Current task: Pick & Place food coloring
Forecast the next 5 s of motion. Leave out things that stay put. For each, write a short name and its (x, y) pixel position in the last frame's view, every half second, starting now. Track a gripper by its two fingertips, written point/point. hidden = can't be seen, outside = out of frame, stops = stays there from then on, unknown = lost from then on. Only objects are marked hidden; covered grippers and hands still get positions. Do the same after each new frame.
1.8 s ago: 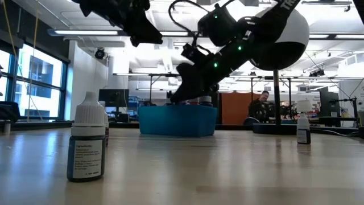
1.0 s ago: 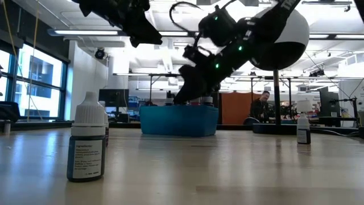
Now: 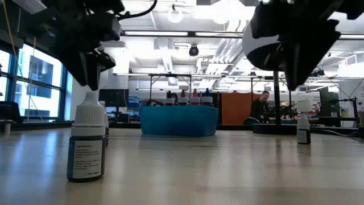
dark food coloring bottle with white cap: (304, 129) (305, 130) (303, 129) (231, 80) hidden hidden hidden hidden hidden hidden hidden
robot's left gripper: (95, 89)/(86, 85) (101, 88)/(92, 83) (102, 87)/(93, 83) (103, 87)/(95, 83) (104, 86)/(95, 82) (101, 87)/(92, 83) (101, 87)/(92, 83) (87, 85)/(73, 78) (93, 117)/(80, 115) (94, 131)/(84, 130) (121, 98)/(116, 98)
robot's right gripper: (297, 86)/(291, 91) (309, 123)/(303, 123) (303, 130)/(300, 130) (226, 81)/(226, 82) (197, 97)/(197, 97) (202, 113)/(201, 113) (198, 103)/(197, 102) (214, 84)/(213, 87) (239, 132)/(237, 132) (249, 139)/(247, 139) (268, 101)/(267, 101)

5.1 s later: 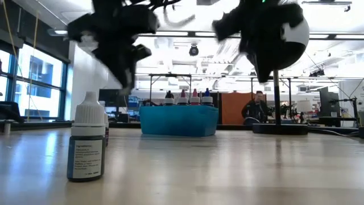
dark food coloring bottle with white cap: (127, 81) (149, 77) (152, 95) hidden hidden hidden hidden hidden hidden hidden hidden
robot's left gripper: (132, 87)/(127, 87) (153, 80)/(151, 80) (156, 105)/(154, 105) (160, 116)/(158, 116) (159, 122)/(157, 123) (159, 122)/(155, 123) (164, 90)/(160, 86) (133, 76)/(126, 65) (110, 32)/(99, 22) (107, 56)/(100, 45) (117, 99)/(103, 92)
robot's right gripper: (265, 83)/(265, 83) (268, 50)/(268, 50) (277, 58)/(277, 57) (290, 107)/(290, 107) (283, 110)/(283, 110) (276, 108)/(276, 108) (254, 103)/(254, 103) (249, 104)/(249, 104) (242, 101)/(242, 101) (232, 90)/(230, 92) (237, 97)/(235, 99)

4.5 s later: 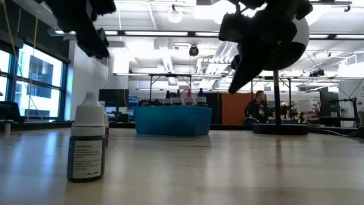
purple food coloring bottle with white cap: (102, 126) (102, 126) (102, 126) (102, 126) (103, 127) (104, 127) (105, 127) (112, 129) (126, 141) (125, 141) (127, 137)
robot's left gripper: (107, 56)/(100, 45) (117, 99)/(103, 92) (108, 119)/(89, 113) (111, 127)/(98, 124) (142, 67)/(141, 66) (105, 84)/(103, 83) (109, 102)/(96, 98) (113, 128)/(90, 124) (137, 120)/(116, 119) (141, 148)/(119, 147) (140, 148)/(131, 147)
robot's right gripper: (232, 90)/(230, 92) (237, 97)/(235, 99) (237, 97)/(235, 99) (236, 97)/(235, 98) (238, 98)/(236, 99) stops

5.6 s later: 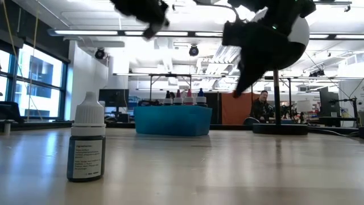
purple food coloring bottle with white cap: (151, 30) (172, 19) (181, 20) (182, 19) hidden (119, 128) (114, 128) (107, 129) (104, 120) (104, 109) (103, 98)
robot's left gripper: (166, 25)/(162, 23) (183, 6)/(181, 5) (190, 6)/(188, 5) (191, 8)/(189, 6) (191, 12)/(189, 10) (190, 18)/(190, 17) (140, 48)/(140, 48) (110, 101)/(105, 103) (105, 132)/(98, 136) (103, 134)/(99, 136) (100, 111)/(99, 110)
robot's right gripper: (234, 96)/(233, 97) (177, 53)/(182, 56) (164, 47)/(170, 49) (171, 32)/(177, 34) (177, 24)/(183, 25) (187, 23)/(193, 22) (176, 49)/(178, 52) (175, 55)/(176, 58) (178, 59)/(179, 62) (181, 65)/(183, 68) (184, 69)/(185, 71)

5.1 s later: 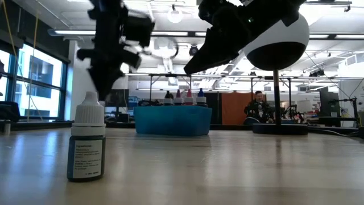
robot's left gripper: (105, 102)/(103, 101) (149, 95)/(148, 96) (156, 113)/(154, 114) (164, 102)/(159, 105) (181, 82)/(179, 83) (181, 82)/(179, 83) (181, 82)/(180, 83) (181, 82)/(180, 83) (157, 46)/(156, 47) (149, 25)/(148, 24) (149, 28)/(148, 28)
robot's right gripper: (184, 69)/(185, 71) (185, 70)/(186, 72) (194, 75)/(192, 79) (320, 26)/(285, 49) outside outside outside outside (213, 86)/(207, 84) (168, 91)/(170, 91) (172, 109)/(175, 108)

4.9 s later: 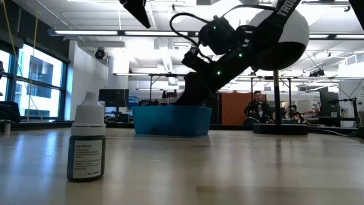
robot's left gripper: (149, 28)/(149, 28) (137, 41)/(133, 39) (149, 74)/(145, 71) (165, 66)/(163, 62) (164, 65)/(162, 62) (164, 65)/(162, 61) (161, 67)/(159, 63) (131, 83)/(128, 79) (127, 86)/(124, 83) (126, 83)/(123, 79) (79, 62)/(60, 52)
robot's right gripper: (172, 109)/(174, 108) (184, 66)/(183, 69) (340, 45)/(326, 58) outside outside outside (267, 83)/(266, 86) (186, 98)/(187, 99) (183, 109)/(184, 109) (192, 93)/(192, 94) (208, 92)/(206, 93)

